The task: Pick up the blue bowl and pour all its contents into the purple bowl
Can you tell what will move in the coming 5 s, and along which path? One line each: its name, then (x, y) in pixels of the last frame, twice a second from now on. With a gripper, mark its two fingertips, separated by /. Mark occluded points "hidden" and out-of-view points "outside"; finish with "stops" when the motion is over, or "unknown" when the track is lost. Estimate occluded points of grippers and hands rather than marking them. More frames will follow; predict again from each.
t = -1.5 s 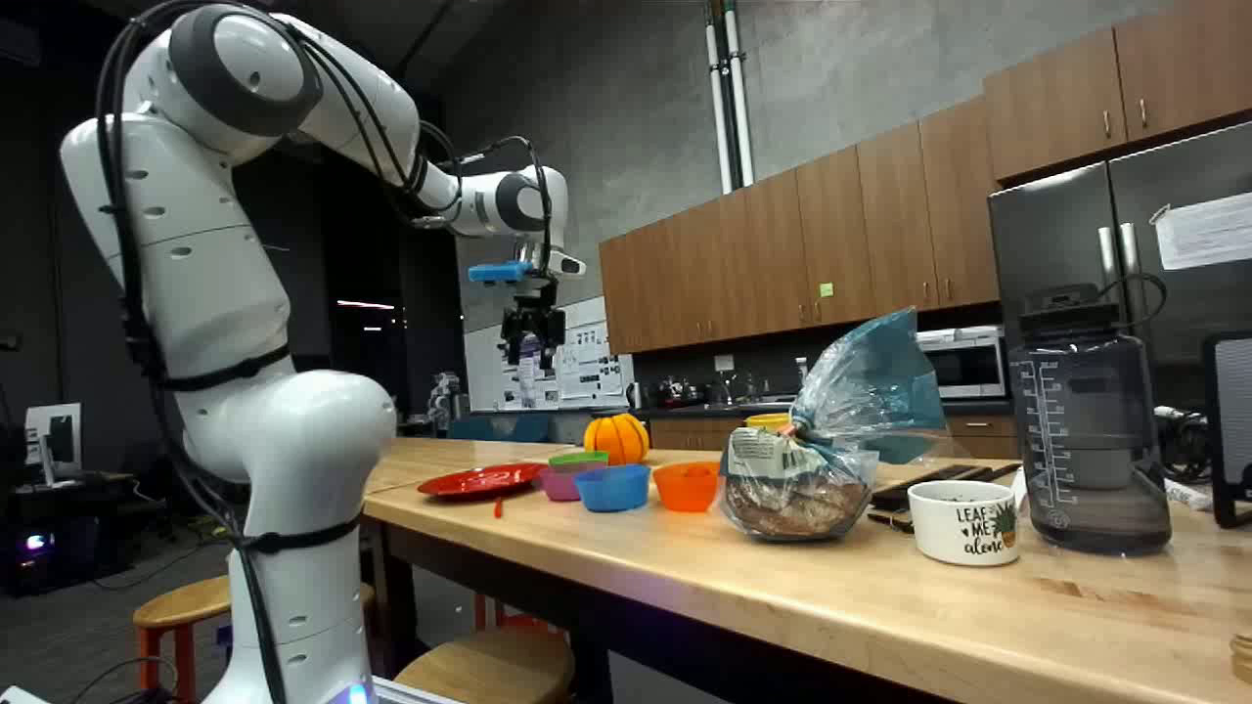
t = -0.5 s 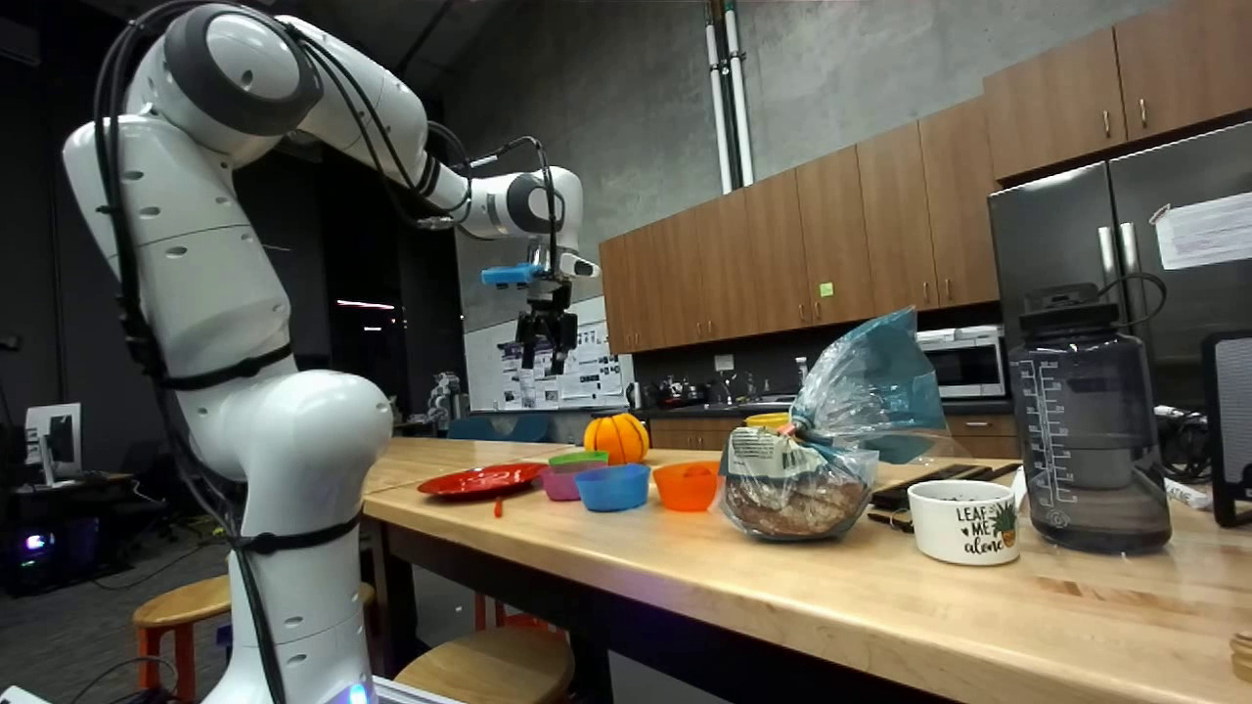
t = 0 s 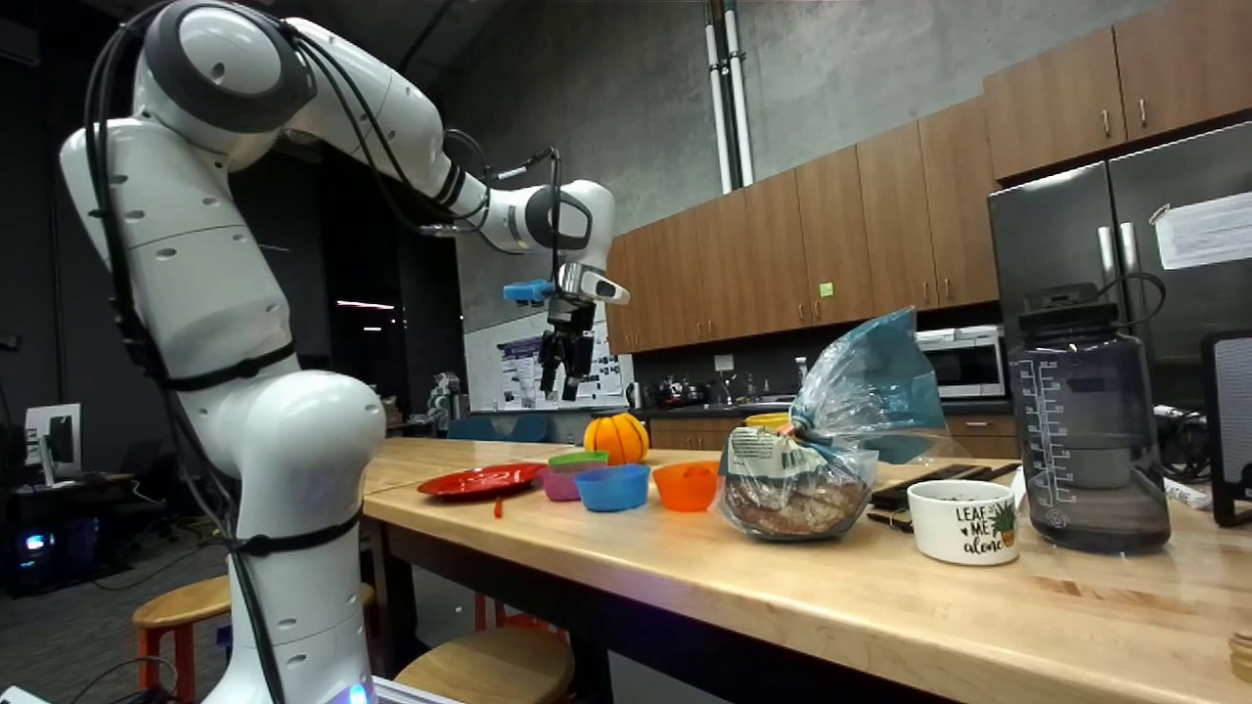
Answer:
blue bowl: (612, 487) (612, 487) (612, 487) (612, 487) (612, 487) (614, 487) (616, 481) (624, 459) (618, 417) (590, 390) (581, 397)
gripper: (568, 402)/(547, 393) (569, 422)/(557, 411) (587, 442)/(588, 432) (599, 466)/(606, 456) (598, 493)/(609, 486) (604, 503)/(610, 499) (611, 488)/(612, 487) (621, 466)/(621, 465) (619, 421)/(619, 420) (600, 388)/(599, 388) (593, 387)/(593, 388)

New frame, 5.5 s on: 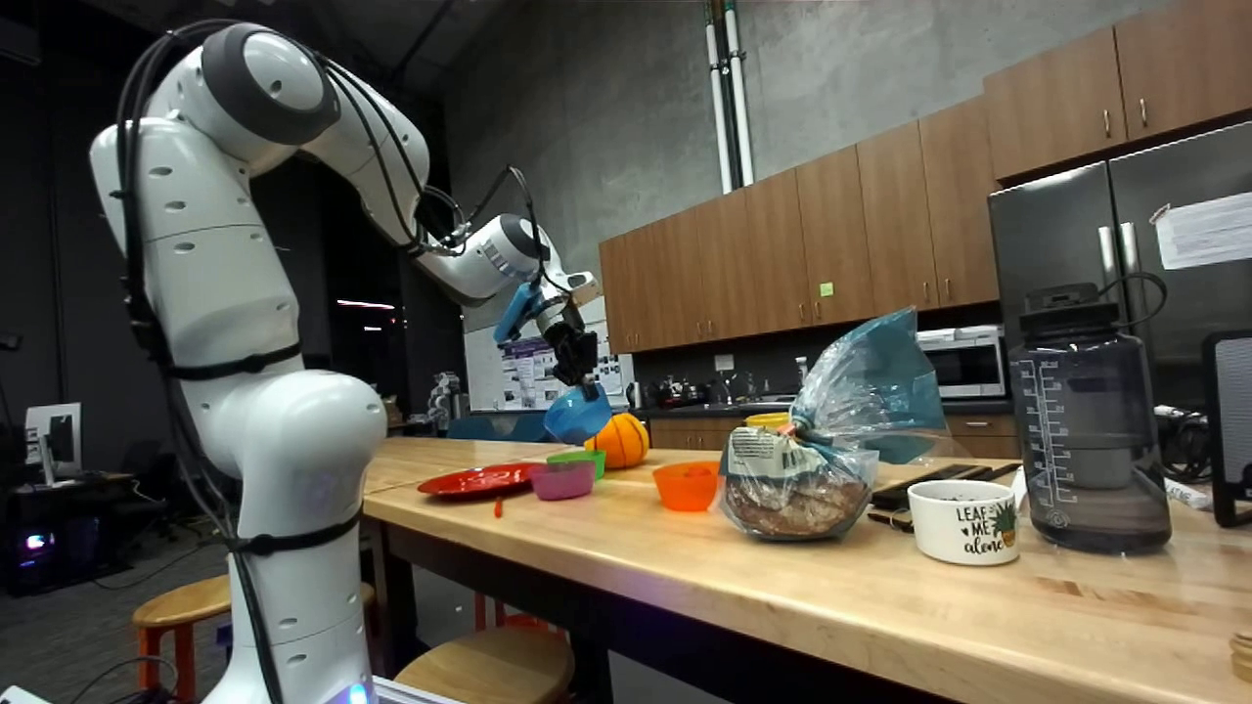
gripper: (594, 400)/(593, 401) (599, 402)/(598, 403) (593, 400)/(592, 402) (583, 395)/(583, 397) (570, 395)/(570, 397) (564, 393)/(564, 395) stops

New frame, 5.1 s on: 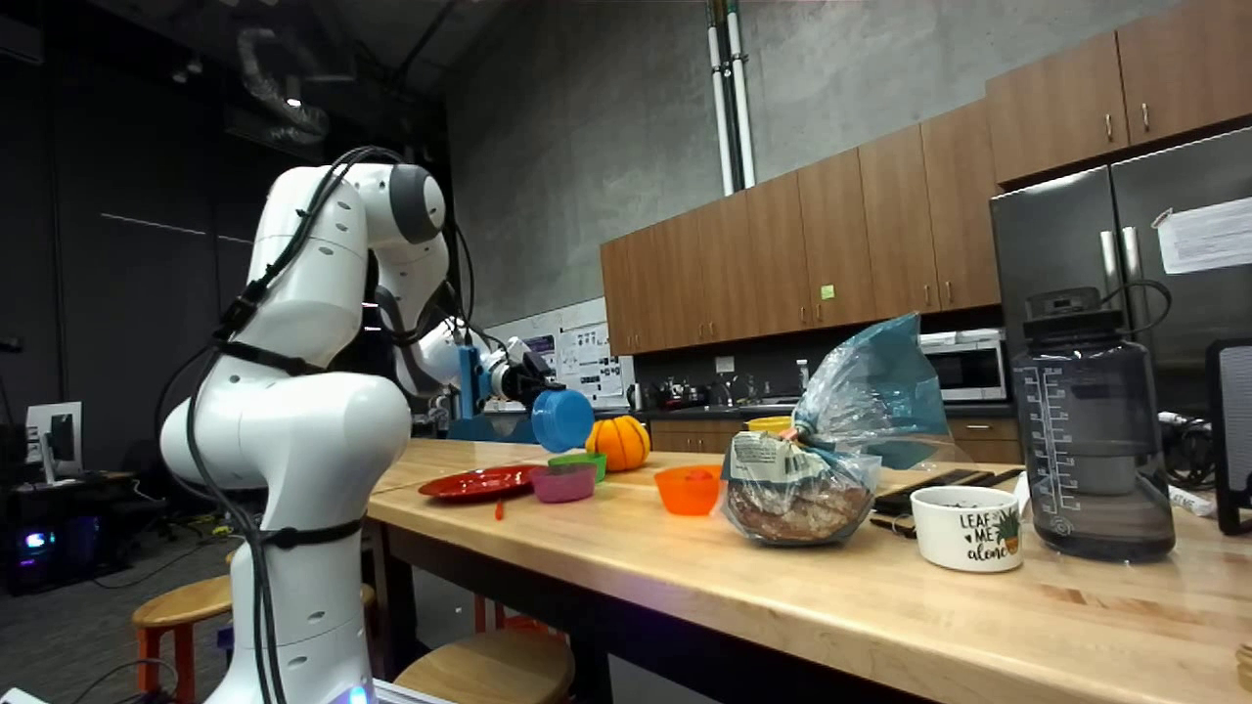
blue bowl: (560, 418) (594, 395) (621, 412) (629, 428) (644, 423) (650, 411) (643, 409) (629, 433) (639, 445) (632, 452) (633, 461)
gripper: (563, 386)/(563, 388) (597, 368)/(597, 370) (626, 396)/(626, 397) (631, 425)/(631, 425) (646, 427)/(646, 427) (656, 419)/(656, 418) (648, 412)/(648, 412) (630, 438)/(630, 437) (635, 452)/(636, 451) (628, 460)/(628, 460) (629, 463)/(629, 462)

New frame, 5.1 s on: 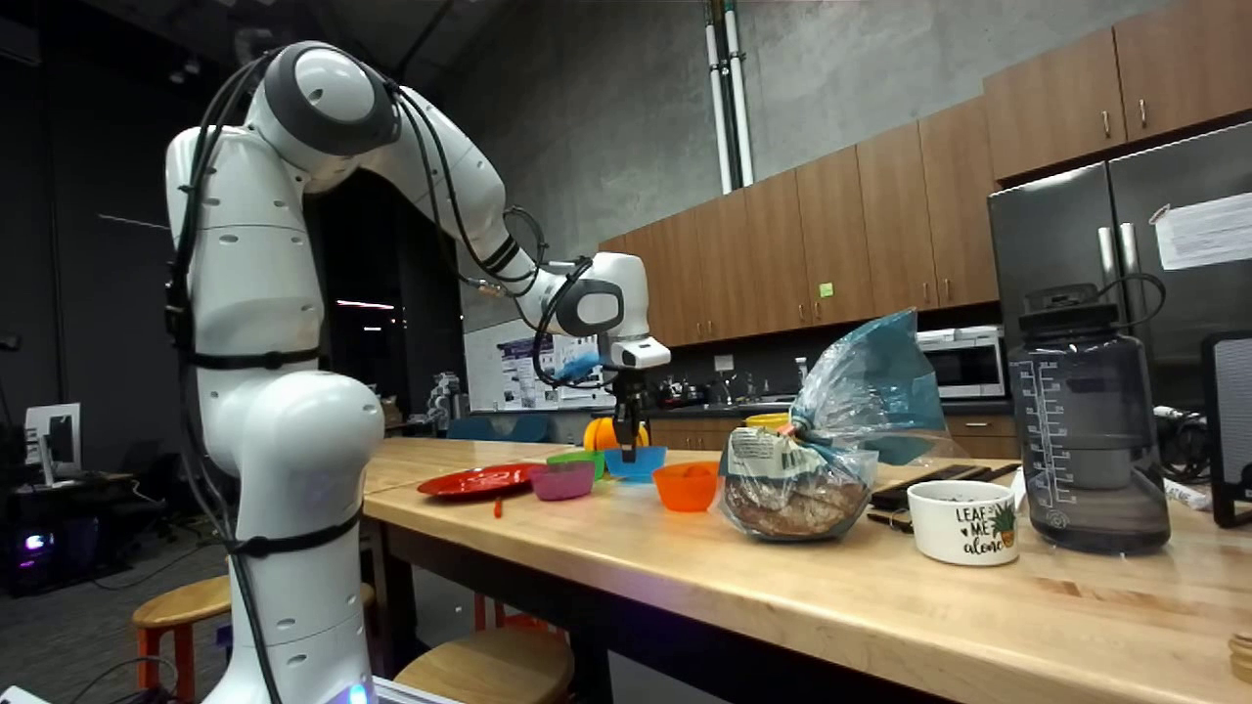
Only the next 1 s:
gripper: (629, 463)/(631, 460) (627, 433)/(631, 420) (587, 405)/(579, 389)

